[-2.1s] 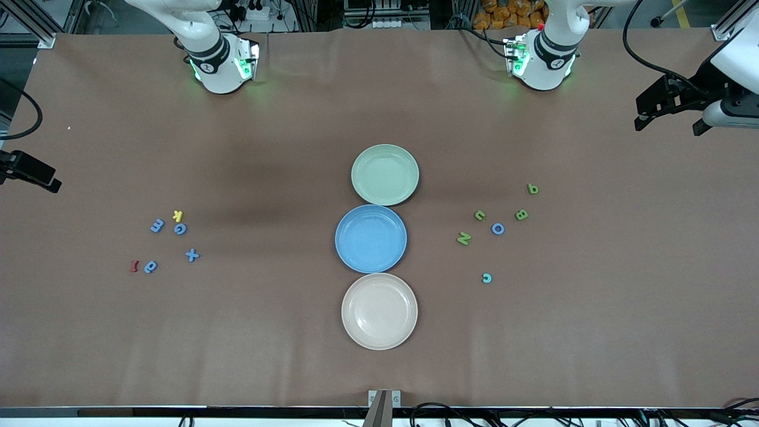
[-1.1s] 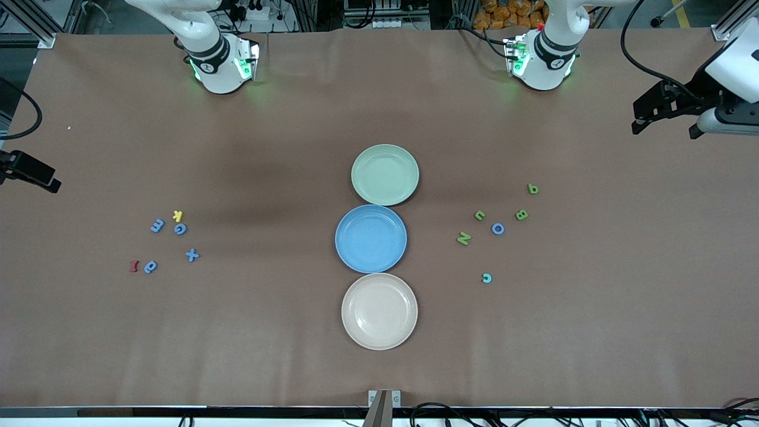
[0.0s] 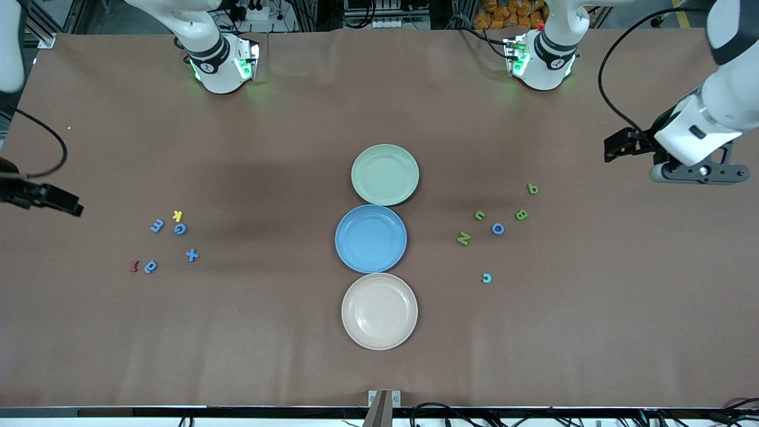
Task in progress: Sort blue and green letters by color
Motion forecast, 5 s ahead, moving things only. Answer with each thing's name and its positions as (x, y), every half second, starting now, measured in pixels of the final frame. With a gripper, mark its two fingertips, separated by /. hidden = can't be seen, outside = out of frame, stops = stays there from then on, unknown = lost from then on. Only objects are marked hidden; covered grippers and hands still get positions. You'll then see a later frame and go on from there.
blue letter X: (192, 255) (192, 255) (192, 255) (192, 255) (192, 255) (193, 256) (195, 259) (197, 262) (245, 267) (317, 256) (359, 239)
robot's left gripper: (607, 159)/(652, 161) (586, 159)/(627, 161) (569, 167)/(606, 168) (552, 166)/(588, 168) (541, 170)/(575, 172) (533, 174)/(565, 174) (529, 174)/(560, 175) (524, 179)/(554, 179) (520, 181)/(549, 181) stops
robot's right gripper: (34, 206)/(80, 213) (78, 239)/(118, 245) (130, 257)/(161, 266) (169, 253)/(193, 270) (175, 252)/(195, 273) (183, 246)/(201, 266) (190, 250)/(198, 259) (190, 261)/(198, 267) (241, 271)/(251, 273) (311, 258)/(323, 257) (353, 233)/(372, 231)

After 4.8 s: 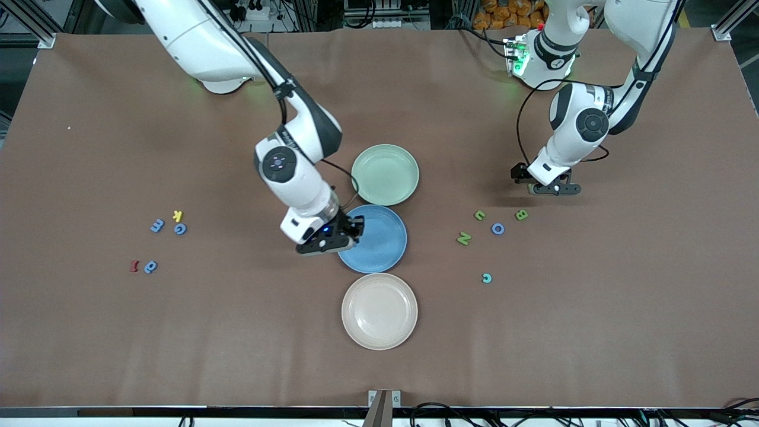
blue letter X: (355, 240) (365, 239) (372, 238) stops
green letter P: (533, 189) (533, 189) (533, 189) (530, 192) (529, 194) (519, 197) (494, 196) (460, 184) (432, 170) (413, 160) (407, 164)
robot's left gripper: (517, 181)/(545, 181) (516, 184)/(545, 184) (515, 188)/(543, 188) (522, 191)/(534, 191) (523, 193)/(533, 193) (517, 199)/(528, 199) (487, 199)/(497, 198) (453, 188)/(463, 186) (426, 174)/(436, 172) (401, 158)/(411, 155) (391, 166)/(404, 161)
robot's right gripper: (344, 242)/(356, 240) (341, 232)/(372, 230) (277, 249)/(311, 247) (200, 264)/(234, 264) (132, 248)/(166, 254) (110, 231)/(139, 244) (124, 223)/(147, 239) (131, 216)/(153, 232) (143, 215)/(163, 232) (150, 220)/(164, 231) (160, 229)/(166, 233)

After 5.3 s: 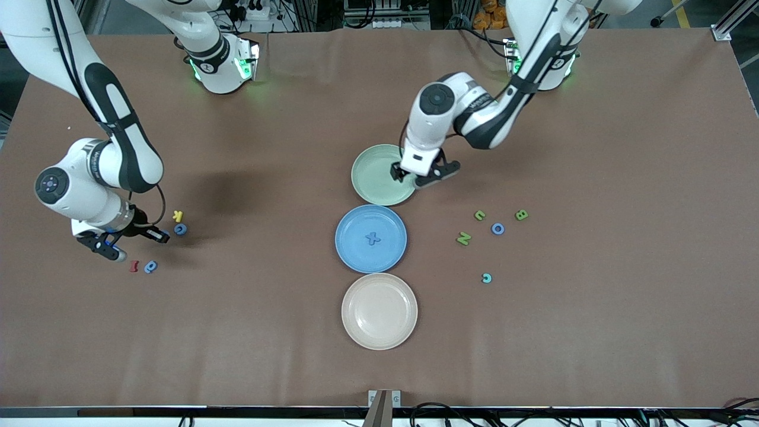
blue letter E: (155, 231) hidden hidden hidden hidden (352, 242) stops
robot's left gripper: (400, 179)/(422, 170) (442, 215)/(467, 201) (462, 223)/(487, 209) (462, 222)/(483, 203) (467, 221)/(486, 202) (471, 222)/(491, 204) (472, 221)/(492, 203) (471, 220)/(491, 202) (475, 220)/(485, 212) (476, 220)/(484, 214) (471, 221)/(477, 216)
robot's right gripper: (159, 235)/(166, 239) (199, 246)/(208, 248) (265, 251)/(275, 250) (321, 253)/(331, 250) (348, 239)/(365, 236) (314, 249)/(346, 244) (256, 267)/(289, 263) (197, 271)/(230, 268) (157, 265)/(188, 275) (138, 260)/(160, 281) (122, 257)/(140, 280)

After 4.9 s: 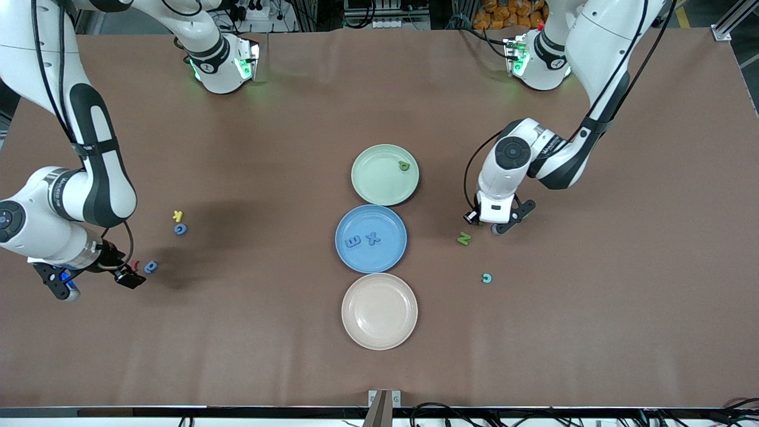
blue lowercase g: (151, 267) (151, 267) (151, 267) (151, 267) (156, 270) (181, 274) (244, 270) (307, 255) (356, 236) (364, 238) (363, 238)
robot's left gripper: (475, 222)/(481, 217) (449, 210)/(455, 206) (410, 188)/(417, 183) (389, 171)/(396, 167) (381, 166)/(394, 158) (408, 202)/(430, 183) (433, 227)/(454, 206) (444, 241)/(462, 218) (453, 244)/(470, 221) (456, 248)/(473, 224) (456, 250)/(470, 229)
robot's right gripper: (122, 258)/(141, 280) (128, 258)/(144, 281) (139, 260)/(153, 282) (147, 265)/(154, 278) (150, 268)/(154, 274) (179, 274)/(185, 280) (240, 275)/(249, 278) (298, 264)/(307, 265) (344, 243)/(353, 243) (348, 241)/(372, 240) (302, 265)/(333, 255)

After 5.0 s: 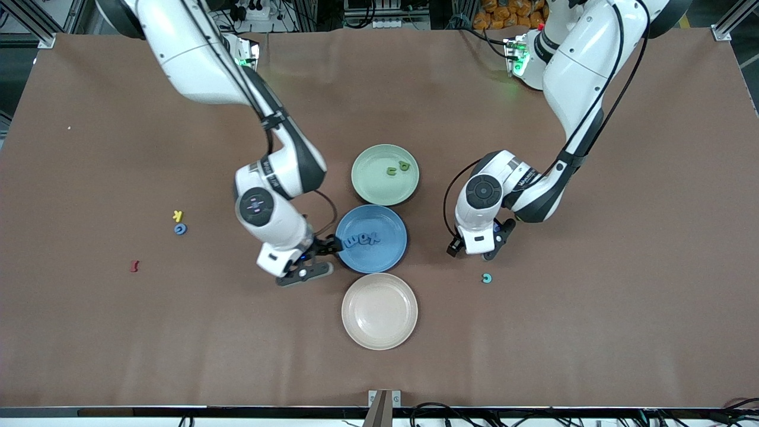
blue capital G: (180, 229) hidden hidden hidden (180, 229) (180, 229) (180, 229) (181, 230) (194, 237) (241, 243) (299, 245)
robot's left gripper: (456, 250)/(471, 228) (460, 245)/(466, 237) (453, 243)/(460, 235) (418, 224)/(425, 216) (378, 192)/(386, 185) (367, 182)/(382, 170) (388, 206)/(409, 185) (430, 226)/(451, 204) (451, 224)/(474, 204) (478, 221)/(504, 205) (500, 224)/(527, 211)
robot's right gripper: (305, 264)/(336, 254) (243, 267)/(272, 249) (185, 254)/(215, 236) (156, 248)/(186, 233) (153, 241)/(183, 227) (160, 235)/(188, 222) (169, 233)/(189, 224) (173, 232)/(184, 227) (185, 241)/(196, 238) (236, 244)/(248, 242) (296, 245)/(308, 245)

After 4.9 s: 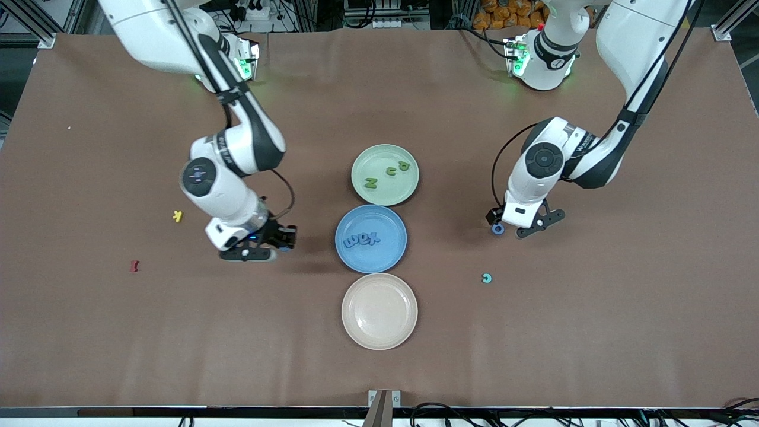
blue capital G: (285, 246) (344, 242) (365, 242) (365, 263) stops
robot's left gripper: (496, 223)/(524, 209) (507, 228)/(533, 215) (507, 224)/(533, 211) (512, 223)/(537, 210) stops
robot's right gripper: (281, 245)/(292, 245) (336, 241)/(348, 241) (349, 237)/(370, 238) (316, 245)/(347, 246) (244, 258)/(277, 257) (171, 269)/(206, 270) (102, 271)/(141, 272) (51, 247)/(96, 250) (9, 203)/(60, 208) (13, 181)/(62, 187) outside/(41, 171)

